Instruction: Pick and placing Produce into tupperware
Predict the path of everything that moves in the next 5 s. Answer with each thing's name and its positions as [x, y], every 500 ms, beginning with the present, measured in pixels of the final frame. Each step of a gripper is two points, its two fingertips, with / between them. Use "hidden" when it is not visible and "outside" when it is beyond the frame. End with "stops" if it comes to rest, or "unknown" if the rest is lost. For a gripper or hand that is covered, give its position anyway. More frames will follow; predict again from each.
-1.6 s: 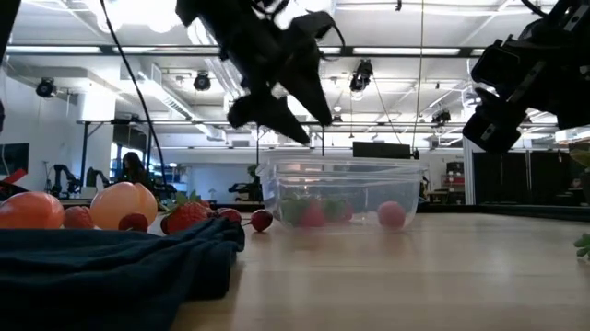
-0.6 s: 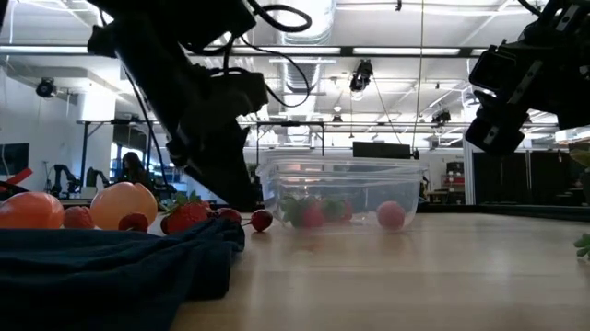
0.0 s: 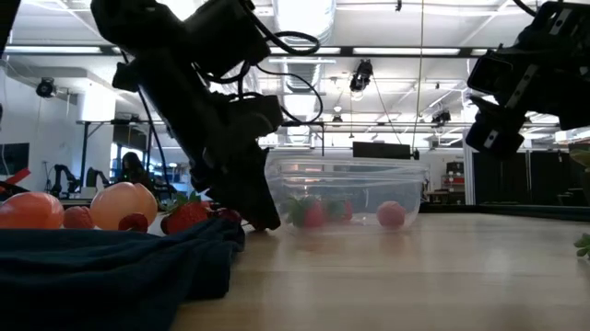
dark red cherry: [261, 220] [255, 175] [249, 131] [317, 191] [333, 212] stops
red strawberry: [202, 210] [202, 210] [202, 210] [202, 210] [202, 210] [202, 210] [202, 210] [203, 210] [205, 208] [291, 97] [343, 178]
robot's left gripper: [260, 225]/[269, 226] [262, 225]/[265, 225] [257, 133]/[260, 129] [297, 157]/[308, 152] [173, 156]/[196, 158] [180, 192]/[204, 192] [183, 218]/[207, 220] [192, 211]/[216, 213] [198, 211]/[210, 212] [297, 100]/[307, 90] [341, 154]/[355, 135]
robot's right gripper: [490, 58]/[471, 97] [488, 65]/[470, 104] [488, 65]/[469, 103] [488, 67]/[468, 105] [487, 72]/[468, 110] [483, 76]/[464, 112] [482, 76]/[464, 112] [482, 76]/[464, 113] [481, 77]/[463, 113] [481, 78]/[463, 114] [478, 82]/[461, 118]

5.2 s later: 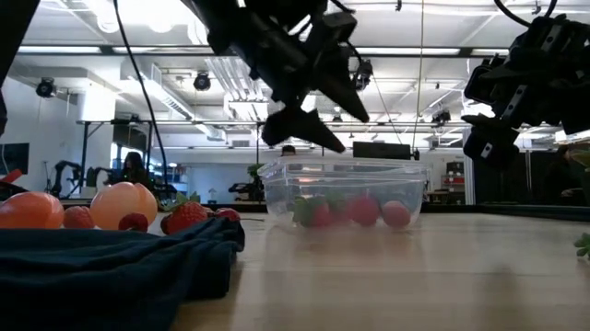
small red berry: hidden hidden hidden hidden hidden hidden hidden [289, 97] [319, 143] [347, 212] [347, 212]
robot's left gripper: [339, 147]/[360, 121] [196, 126]/[189, 129] [182, 178]/[169, 185] [180, 201]/[167, 208] [188, 201]/[179, 204] [185, 212]/[178, 214] [184, 212]/[182, 213] [267, 107]/[267, 104] [309, 132]/[314, 116] [235, 150]/[222, 147] [231, 201]/[221, 203]
robot's right gripper: [478, 82]/[462, 118] [478, 86]/[462, 122] [477, 88]/[461, 124] [470, 95]/[457, 130] [469, 95]/[457, 130] [469, 95]/[457, 130] stops

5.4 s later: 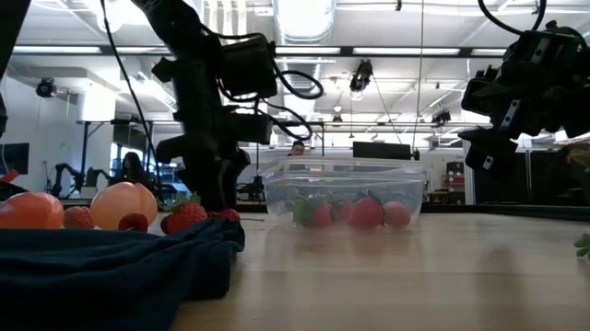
red cherry with stem: [224, 216] [224, 216] [229, 148] [298, 140] [334, 200] [338, 214] stops
red raspberry: hidden hidden hidden hidden hidden hidden hidden hidden hidden [247, 166] [287, 184]
robot's left gripper: [229, 216]/[219, 220] [226, 217]/[222, 219] [221, 164]/[219, 164] [296, 132]/[297, 127] [214, 133]/[222, 130] [163, 174]/[178, 175] [172, 204]/[184, 208] [166, 214]/[177, 220] [174, 210]/[180, 212] [301, 125]/[307, 118] [292, 142]/[305, 130]
robot's right gripper: [471, 100]/[459, 135] [471, 100]/[459, 135] [471, 100]/[459, 135] [471, 101]/[458, 136] [472, 102]/[459, 136] [470, 111]/[458, 145] stops

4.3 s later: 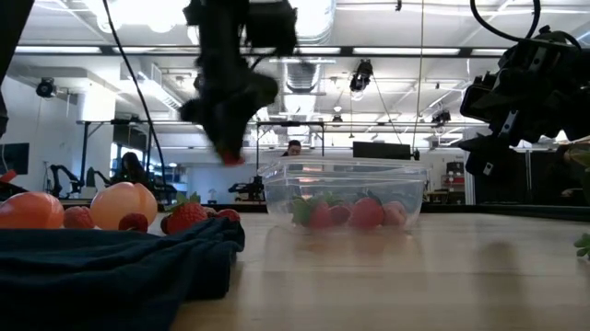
red raspberry: [230, 158] [271, 177] [311, 195] [336, 206] stops
pink raspberry: hidden hidden hidden hidden hidden hidden hidden [219, 200] [260, 116] [280, 145] [289, 206]
robot's left gripper: [229, 160]/[238, 158] [304, 145]/[314, 136] [222, 147]/[226, 143] [180, 185]/[189, 182] [204, 199]/[203, 197] [210, 210]/[197, 214] [207, 216]/[199, 218] [210, 216]/[208, 217] [256, 111]/[257, 109] [300, 139]/[307, 128] [204, 143]/[230, 131]
robot's right gripper: [470, 111]/[458, 145] [468, 112]/[457, 146] [469, 115]/[458, 149] [469, 121]/[459, 154] [469, 122]/[459, 155] [468, 123]/[458, 156] [464, 125]/[455, 158] stops

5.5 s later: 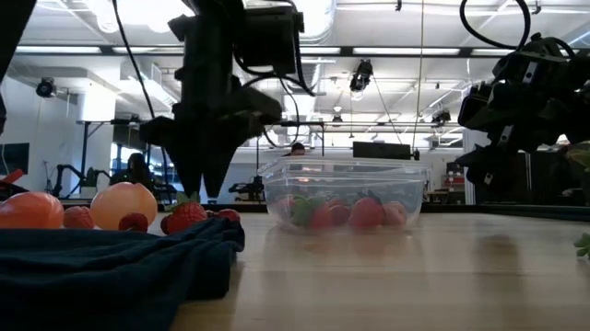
clear plastic container: [344, 195] [344, 195] [351, 195] [357, 195] stops
red strawberry: [366, 212] [366, 212] [374, 212] [382, 212] stops
red cherry with stem: [338, 214] [338, 214] [328, 215] [319, 215] stops
red raspberry: [336, 206] [336, 206] [328, 207] [322, 208] stops
pink raspberry: [289, 206] [289, 206] [296, 208] [302, 211] stops
dark red cherry: [210, 218] [234, 219] [254, 221] [254, 221] [254, 221] [254, 221] [254, 221] [254, 221] [255, 221] stops
robot's left gripper: [192, 198]/[207, 197] [202, 215]/[218, 214] [252, 187]/[263, 184] [251, 182]/[257, 185] [244, 188]/[248, 194] [247, 192]/[259, 193] [241, 203]/[262, 198] [236, 211]/[257, 206] [239, 218]/[260, 213] [242, 227]/[263, 222] [251, 225]/[258, 223]

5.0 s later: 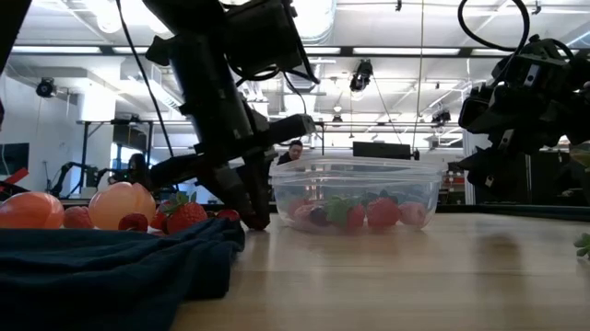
dark red cherry: [260, 222] [277, 111] [294, 158] [312, 204] [315, 213] stops
red raspberry: [229, 219] [229, 219] [229, 219] [229, 219] [229, 219] [229, 219] [229, 219] [229, 219] [244, 203] [323, 125] [314, 214]
robot's left gripper: [252, 224]/[258, 222] [278, 115]/[281, 112] [338, 129]/[355, 108] [238, 112]/[233, 91] [225, 197]/[225, 196] [225, 209]/[226, 210] [226, 222]/[226, 224] [229, 220]/[230, 223] [235, 196]/[235, 196] [323, 126]/[330, 121] [277, 134]/[291, 120]
robot's right gripper: [466, 133]/[458, 165] [467, 136]/[459, 167] [466, 142]/[460, 173] [467, 142]/[460, 173] [466, 143]/[459, 173] [467, 143]/[459, 173] [468, 145]/[459, 174] [471, 149]/[462, 179] [471, 149]/[462, 178] [471, 150]/[463, 180] [483, 150]/[474, 182]

